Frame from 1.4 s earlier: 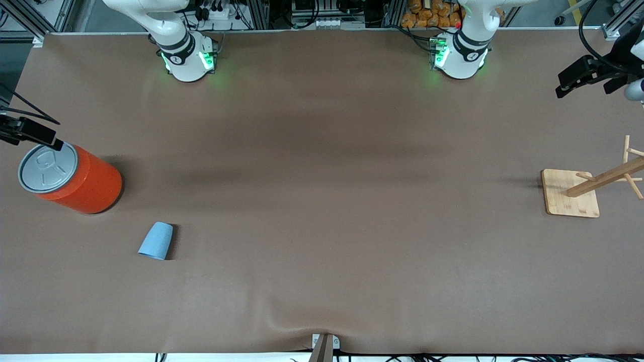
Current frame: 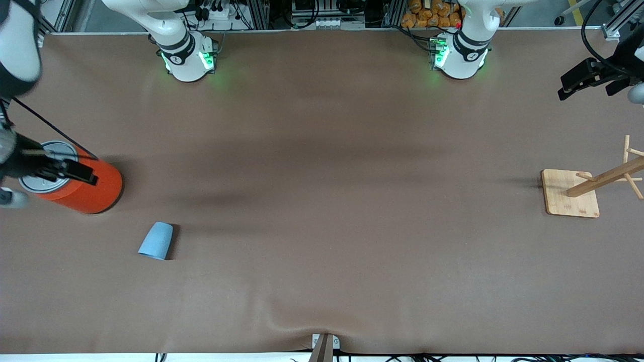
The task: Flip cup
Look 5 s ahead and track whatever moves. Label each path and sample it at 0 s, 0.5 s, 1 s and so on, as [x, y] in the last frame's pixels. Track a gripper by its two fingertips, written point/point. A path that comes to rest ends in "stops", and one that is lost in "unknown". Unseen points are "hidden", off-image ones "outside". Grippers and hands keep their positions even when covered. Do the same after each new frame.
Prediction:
light blue cup: [156, 241] [156, 241] [156, 241] [156, 241] [156, 241] [154, 242] [149, 244] [166, 236] [213, 215] [268, 198] [297, 196]
robot's left gripper: [561, 97]/[605, 93] [561, 100]/[605, 95] [559, 110]/[602, 105] [558, 114]/[601, 109] [554, 125]/[595, 121] [549, 137]/[589, 133] [557, 138]/[598, 134] [555, 141]/[595, 137] [551, 142]/[591, 139] [554, 152]/[593, 149] [552, 155]/[592, 151]
robot's right gripper: [60, 179]/[96, 182] [112, 206]/[143, 208] [128, 231]/[156, 232] [142, 238]/[167, 241] [143, 237]/[169, 240] [144, 240]/[166, 241] [138, 248]/[160, 242] [148, 237]/[170, 224] [207, 216]/[221, 195] [261, 205]/[268, 181] [296, 204]/[298, 182]

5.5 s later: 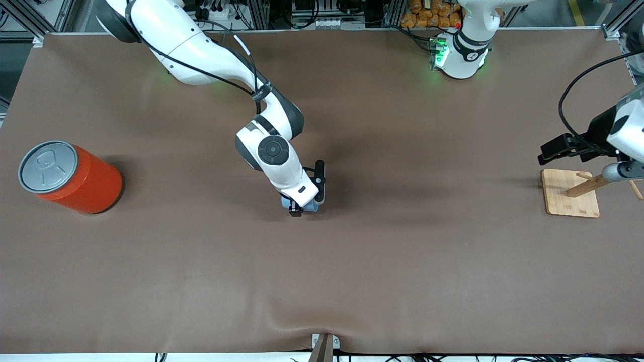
robot's left gripper: [541, 162]/[579, 159] [501, 168]/[535, 168] [462, 190]/[491, 190] [439, 192]/[460, 187] [410, 202]/[422, 193] [369, 200]/[380, 190] [336, 199]/[345, 189] [327, 196]/[333, 193] [314, 196]/[320, 194] [309, 197]/[315, 196] [306, 196]/[306, 196]
robot's right gripper: [300, 211]/[301, 189] [300, 213]/[300, 192] [300, 216]/[300, 191] [298, 219]/[300, 194] [289, 216]/[295, 189] [257, 225]/[272, 199] [234, 233]/[255, 211] [155, 250]/[183, 232] [126, 224]/[156, 208] [84, 177]/[117, 163] [70, 152]/[102, 143]

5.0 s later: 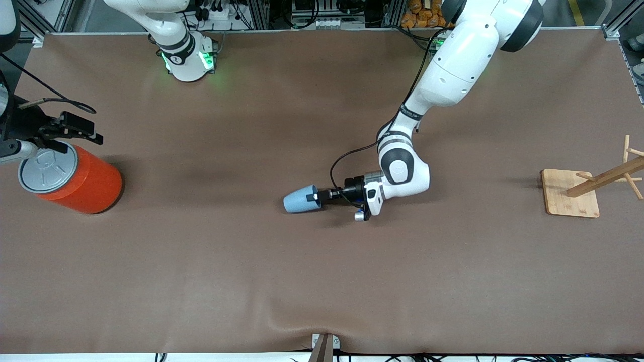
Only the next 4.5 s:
light blue cup: [302, 200] [329, 219] [398, 229] [469, 216] [474, 204] stops
robot's left gripper: [307, 198]/[307, 198] [327, 218]/[327, 217] [395, 230]/[396, 229] [471, 219]/[472, 218] [468, 205]/[469, 205] [472, 207]/[484, 204] [496, 209]/[524, 202] [539, 190]/[573, 183] [536, 145]/[575, 140] [542, 126]/[583, 123]
robot's right gripper: [69, 149]/[102, 141] [45, 139]/[81, 138] [33, 124]/[70, 128] stops

